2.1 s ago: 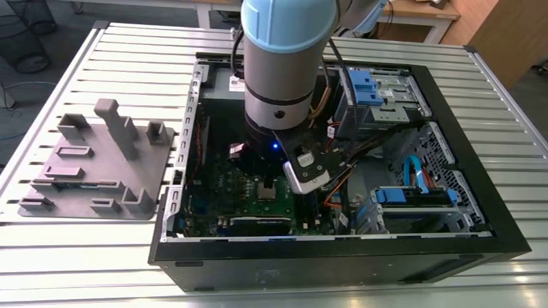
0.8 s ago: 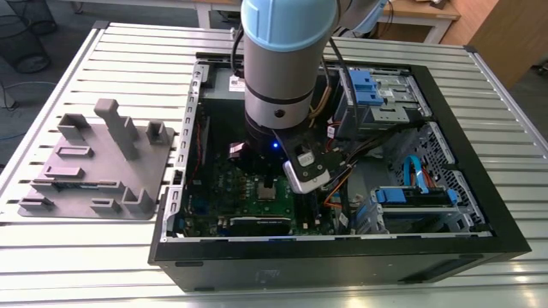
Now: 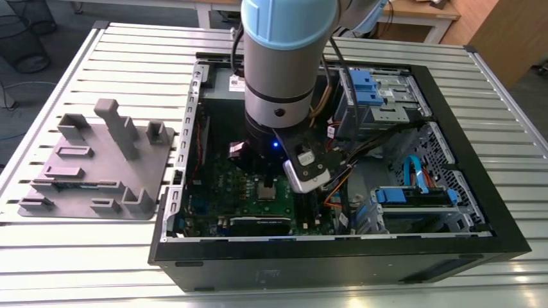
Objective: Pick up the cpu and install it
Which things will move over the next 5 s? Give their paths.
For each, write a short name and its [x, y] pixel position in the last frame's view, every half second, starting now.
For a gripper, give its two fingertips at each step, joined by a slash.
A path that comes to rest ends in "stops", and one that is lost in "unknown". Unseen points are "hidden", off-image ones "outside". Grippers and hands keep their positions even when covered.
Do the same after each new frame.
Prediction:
gripper: [272, 187]/[272, 187] [273, 186]/[272, 186] [273, 186]/[272, 186] [275, 186]/[274, 186] [280, 186]/[280, 186] [282, 186]/[282, 186] [282, 186]/[282, 186] [282, 184]/[282, 184] [283, 181]/[282, 181] stops

